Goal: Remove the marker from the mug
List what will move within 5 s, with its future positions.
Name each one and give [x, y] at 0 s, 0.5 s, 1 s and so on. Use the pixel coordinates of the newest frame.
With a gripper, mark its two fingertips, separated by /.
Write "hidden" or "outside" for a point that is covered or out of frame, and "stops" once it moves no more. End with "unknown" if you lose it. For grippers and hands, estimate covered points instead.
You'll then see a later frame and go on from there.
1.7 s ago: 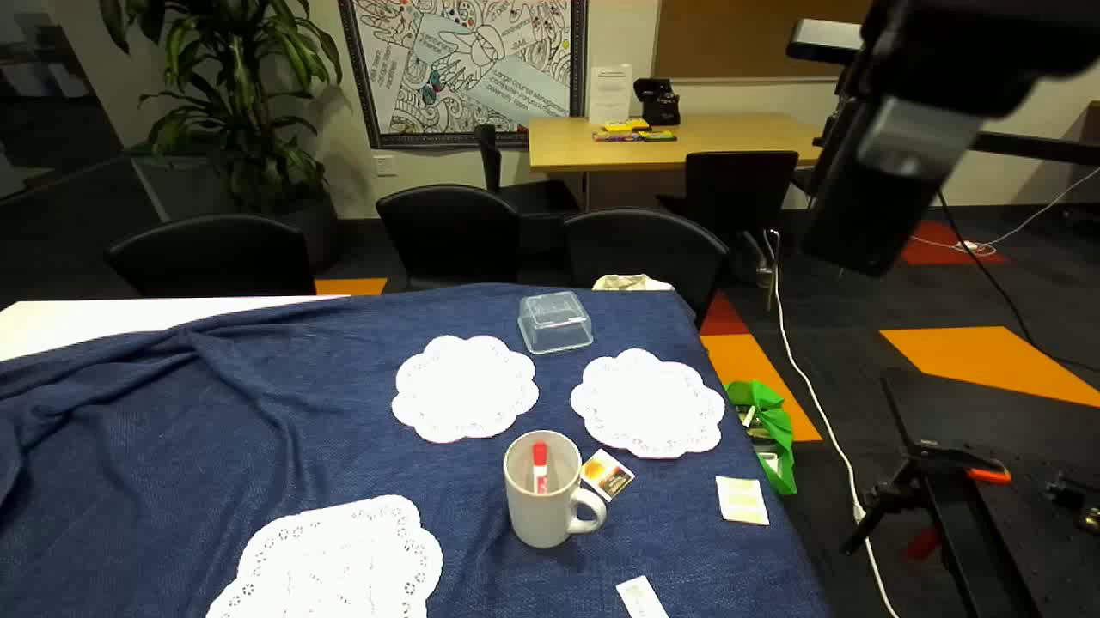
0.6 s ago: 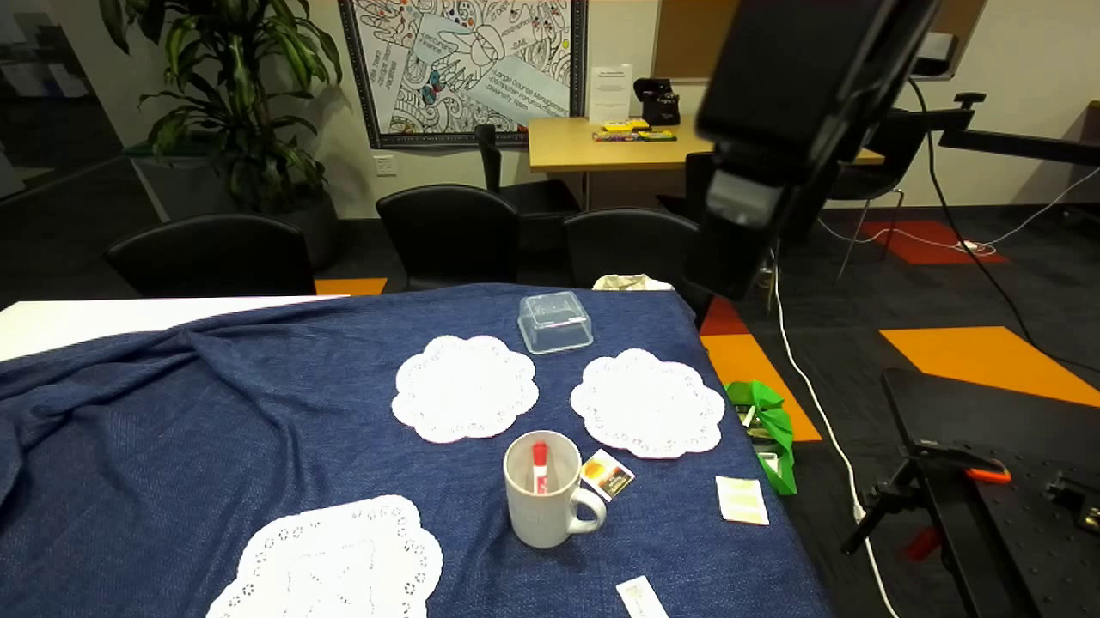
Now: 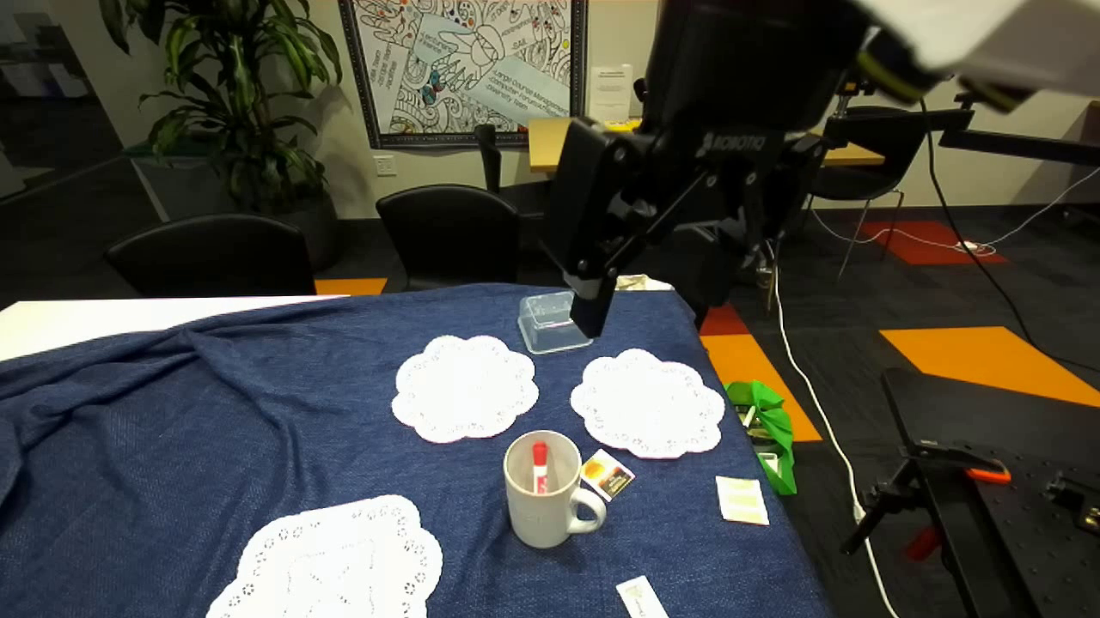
gripper: [695, 296]/[583, 322] [661, 347]/[558, 357] [615, 387]/[527, 385] [607, 392]/[520, 390] [604, 400]/[529, 399] [583, 421]/[520, 416] [572, 440]/[526, 434] [563, 446]/[529, 442] [558, 457]/[525, 452] [552, 460]/[521, 456] [547, 461]/[516, 457]

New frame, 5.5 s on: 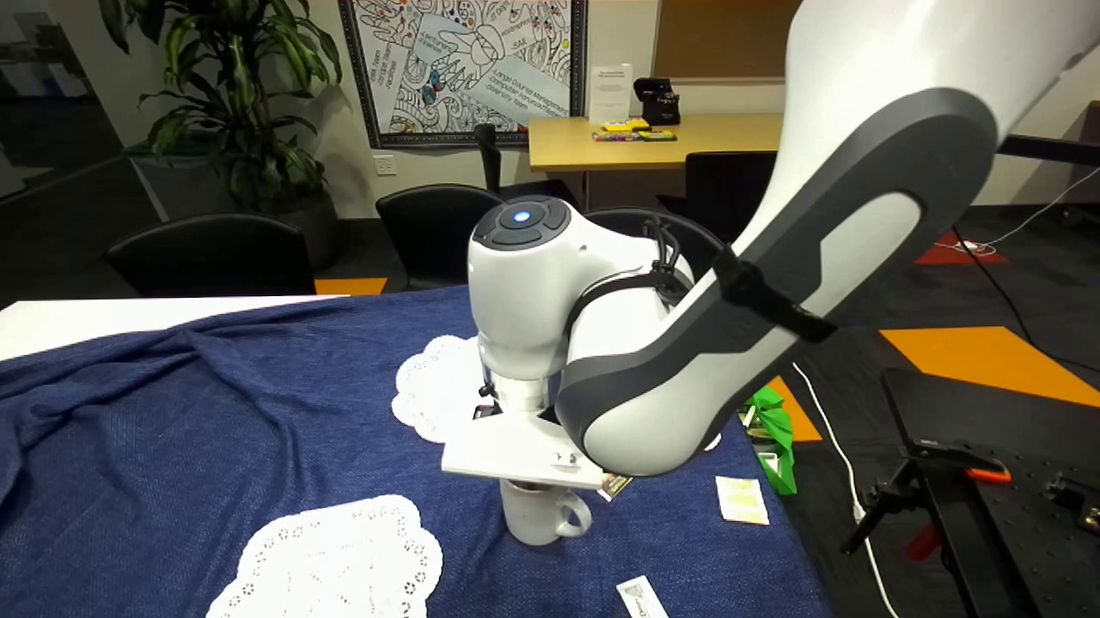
red and white marker: hidden hidden [536, 454] [537, 399] [538, 345] [553, 352] [561, 348] [570, 337] [564, 343] [553, 364] [555, 387]
gripper: [537, 460]/[523, 459] [541, 453]/[526, 451] [550, 423]/[534, 421] [546, 357]/[530, 354] [542, 315]/[526, 315] [556, 324]/[541, 327] [560, 323]/[546, 327] [563, 303]/[552, 308] [558, 305]/[548, 311] [543, 338]/[533, 342] [551, 360]/[541, 364]

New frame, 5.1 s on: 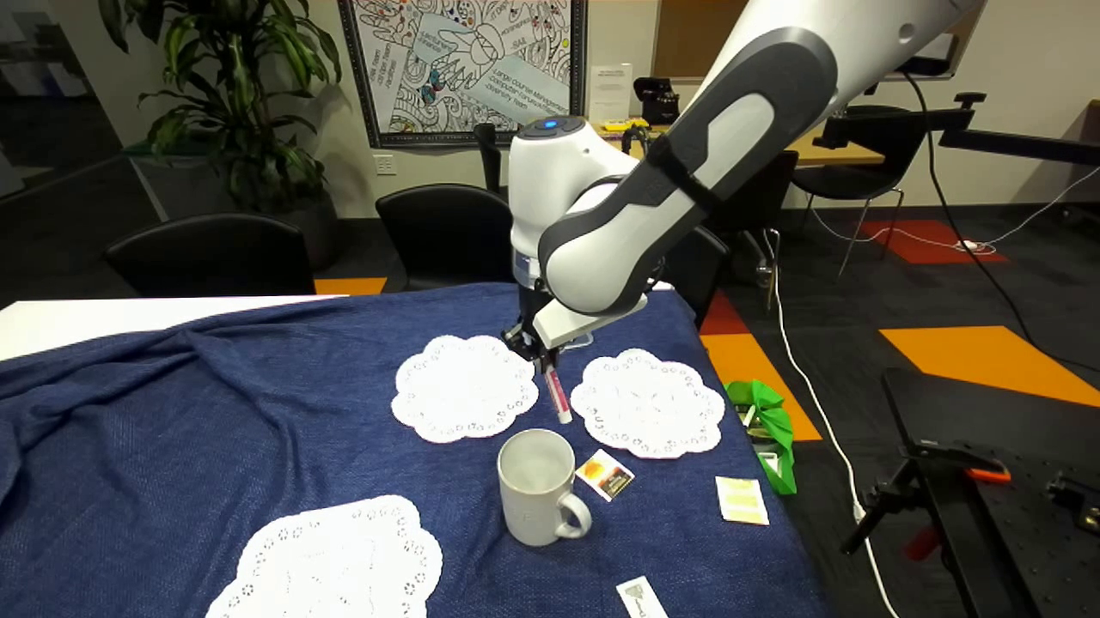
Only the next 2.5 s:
red and white marker: [555, 390] [541, 410] stops
gripper: [551, 361]/[541, 366] [562, 357]/[527, 373] [557, 315]/[502, 333] [572, 278]/[508, 289] [576, 279]/[512, 291] unknown

